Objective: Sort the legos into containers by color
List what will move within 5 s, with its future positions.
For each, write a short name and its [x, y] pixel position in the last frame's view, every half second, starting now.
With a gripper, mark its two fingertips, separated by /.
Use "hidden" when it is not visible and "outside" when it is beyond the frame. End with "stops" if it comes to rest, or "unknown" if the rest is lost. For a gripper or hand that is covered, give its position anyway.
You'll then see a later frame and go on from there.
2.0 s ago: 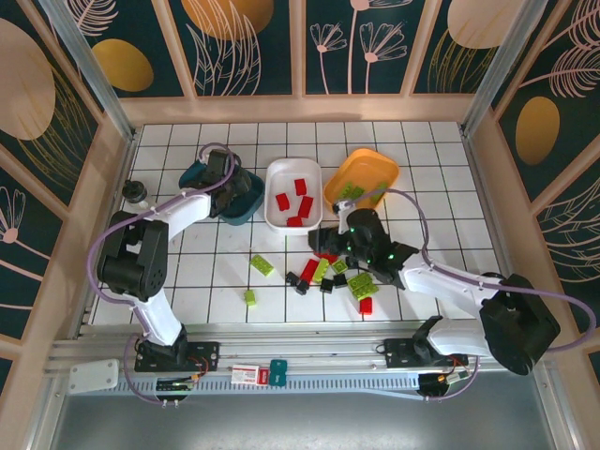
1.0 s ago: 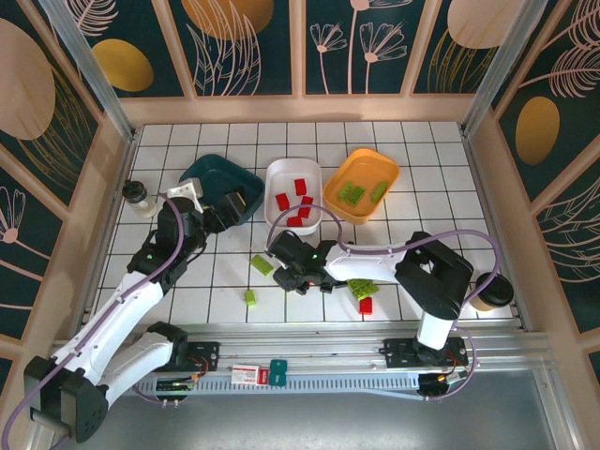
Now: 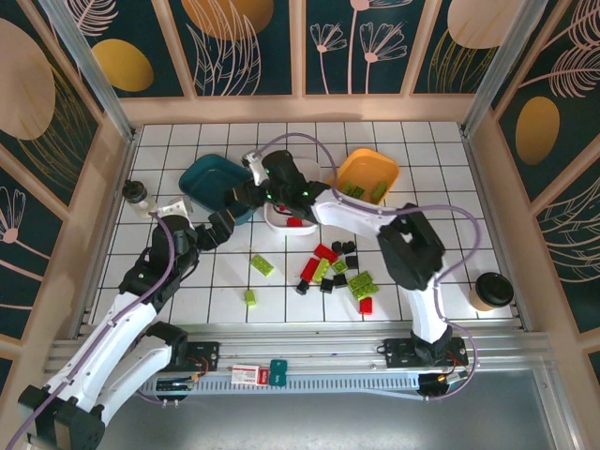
black lego brick: [234, 196] [232, 200] [238, 209] stops
black lego brick: [302, 287] [302, 287] [302, 287] hidden hidden hidden hidden hidden [233, 184] stops
small green lego brick: [249, 297] [249, 297] [249, 297] hidden [249, 297] [249, 297] [249, 297] [249, 297] hidden hidden [304, 220]
robot's left gripper: [197, 227]/[225, 215] [207, 234]/[235, 224] [270, 270]/[296, 277] [290, 284]/[307, 293] [301, 284]/[306, 287] [237, 203]/[242, 201] [223, 178]/[231, 174] [213, 174]/[238, 159] [195, 210]/[220, 196] [195, 225]/[220, 211] [204, 235]/[228, 222]
robot's right gripper: [237, 191]/[242, 188] [228, 178]/[242, 175] [290, 182]/[305, 182] [314, 191]/[329, 191] [327, 196]/[342, 196] [323, 212]/[339, 211] [319, 238]/[336, 235] [270, 280]/[288, 268] [239, 300]/[254, 284] [248, 301]/[253, 295] [296, 227]/[303, 224]

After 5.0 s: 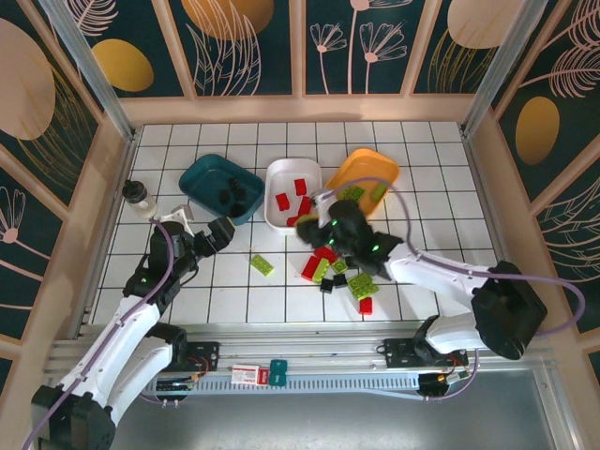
small green lego brick: [304, 220] hidden hidden hidden [337, 192] hidden hidden hidden [336, 192] stops
long green lego brick: [262, 264] [262, 264] [262, 264] [262, 264] hidden hidden hidden [357, 197] [369, 202] stops
robot's left gripper: [204, 235]/[228, 223] [217, 244]/[243, 233] [241, 256]/[268, 253] [253, 263]/[278, 262] [267, 255]/[285, 257] [276, 255]/[285, 257] [322, 200]/[330, 201] [345, 174]/[358, 175] [324, 170]/[355, 172] [275, 228]/[303, 229] [252, 239]/[280, 239]
robot's right gripper: [298, 225]/[305, 222] [341, 183]/[354, 185] [335, 185]/[354, 187] [342, 186]/[362, 187] [347, 193]/[366, 194] [349, 196]/[368, 197] [361, 200]/[381, 202] [365, 213]/[384, 216] [343, 244]/[363, 244] [341, 249]/[361, 250] [336, 242]/[349, 243]

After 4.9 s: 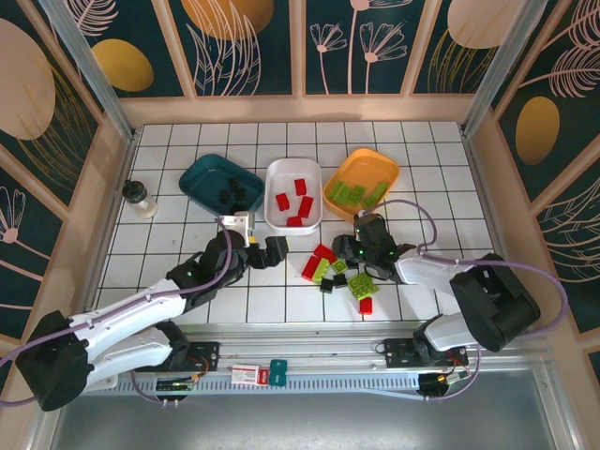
round black lego: [337, 247] hidden hidden hidden hidden hidden hidden [312, 238] [312, 238] hidden hidden
long red lego brick: [325, 253] [316, 262] stops
robot's left gripper: [255, 239]/[284, 239] [242, 240]/[272, 239] [239, 244]/[269, 242] [239, 244]/[268, 243] [234, 245]/[264, 243] [203, 241]/[234, 232] [206, 247]/[238, 239] [260, 256]/[286, 258] [298, 240]/[322, 245] [301, 234]/[321, 239] [305, 236]/[321, 240]
robot's right gripper: [338, 244]/[354, 246] [312, 247]/[319, 246] [306, 244]/[325, 242] [306, 247]/[317, 245] [306, 237]/[315, 235] [247, 193]/[255, 190] [228, 184]/[242, 181] [290, 194]/[305, 193] [330, 209]/[345, 209] [338, 207]/[353, 207] [340, 206]/[355, 207]

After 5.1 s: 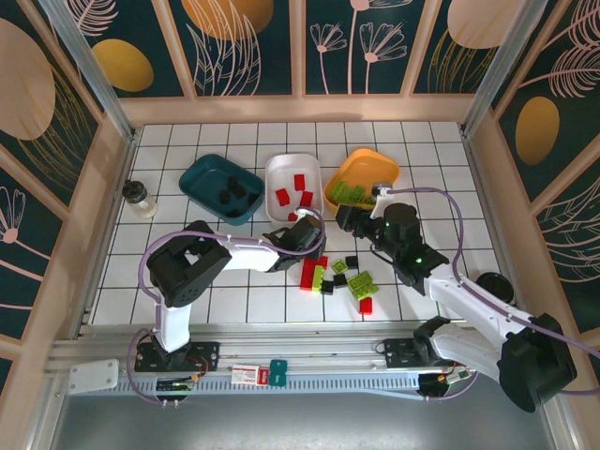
long red lego brick: [307, 278] [307, 278] [307, 278] [307, 278] [304, 279] [292, 286] [285, 289] [285, 288] [289, 275] [294, 249] [283, 282]
narrow green lego brick: [318, 278] [318, 278] [318, 278] [318, 278] [316, 280] [308, 285] [304, 287] [303, 287] [301, 275] [308, 249] [295, 280]
robot's left gripper: [306, 237]/[319, 240] [309, 224]/[315, 226] [221, 183]/[227, 180] [216, 180]/[237, 168] [221, 213]/[248, 203] [217, 221]/[243, 211] [215, 222]/[242, 212] [215, 224]/[242, 214] [215, 224]/[242, 214] [219, 230]/[245, 221] [219, 232]/[245, 223]
robot's right gripper: [340, 206]/[356, 207] [340, 208]/[356, 209] [340, 209]/[356, 210] [321, 239]/[338, 236] [309, 274]/[326, 268] [282, 284]/[298, 276] [290, 282]/[302, 275] [293, 284]/[306, 277] [300, 283]/[305, 280] [303, 252]/[309, 250] [291, 282]/[303, 275]

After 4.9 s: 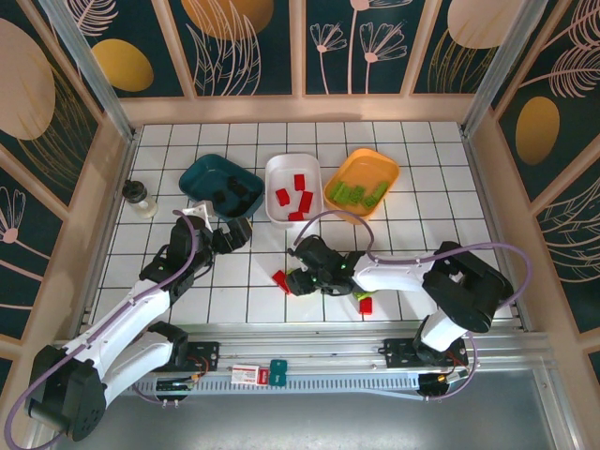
narrow green lego brick: [294, 280] [296, 280] [297, 280] [297, 280] [307, 259] [342, 211] hidden hidden [366, 191] hidden hidden
long red lego brick: hidden hidden hidden hidden [316, 262] [316, 262] [316, 262] hidden hidden hidden [293, 183]
robot's left gripper: [219, 232]/[245, 223] [219, 232]/[245, 223] [219, 232]/[245, 223] [219, 232]/[245, 223] [220, 233]/[247, 224] [233, 240]/[261, 236] [242, 258]/[271, 258] [235, 253]/[266, 252] stops
robot's right gripper: [291, 282]/[302, 276] [294, 280]/[301, 276] [295, 280]/[303, 276] [296, 280]/[304, 277] [300, 275]/[305, 273] [356, 203]/[361, 203] [351, 181]/[369, 183] [305, 253]/[323, 243] [307, 270]/[323, 256] [306, 253]/[311, 250] [289, 185]/[296, 183]

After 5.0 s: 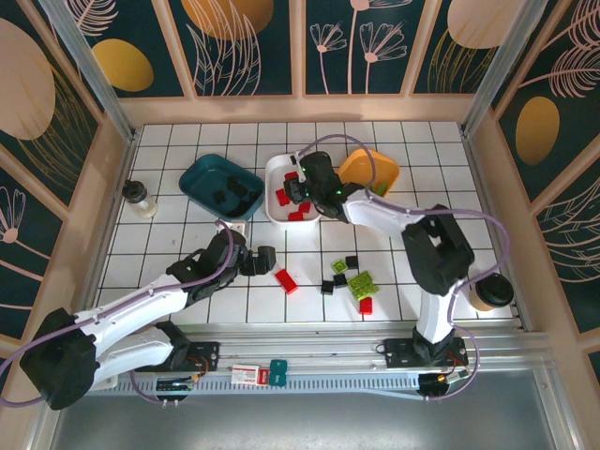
long red lego brick: [286, 281] [286, 281] hidden hidden hidden hidden hidden [294, 188] stops
long red lego brick: [293, 183] [294, 201] [294, 201] [294, 201] [294, 201] [294, 201] [294, 201] [294, 201] [294, 201] hidden hidden
robot's left gripper: [239, 251]/[270, 252] [249, 255]/[279, 258] [274, 284]/[298, 292] [292, 271]/[311, 279] [292, 266]/[300, 270] [289, 180]/[297, 180] [289, 177]/[307, 177] [271, 193]/[302, 192] [252, 218]/[282, 217] [234, 223]/[265, 220] [203, 238]/[234, 229]
robot's right gripper: [289, 185]/[296, 183] [285, 185]/[304, 183] [310, 199]/[331, 196] [321, 202]/[343, 200] [327, 205]/[349, 204] [332, 220]/[353, 218] [323, 250]/[343, 246] [316, 291]/[335, 286] [318, 290]/[334, 286] [309, 281]/[318, 278] [235, 204]/[243, 201]

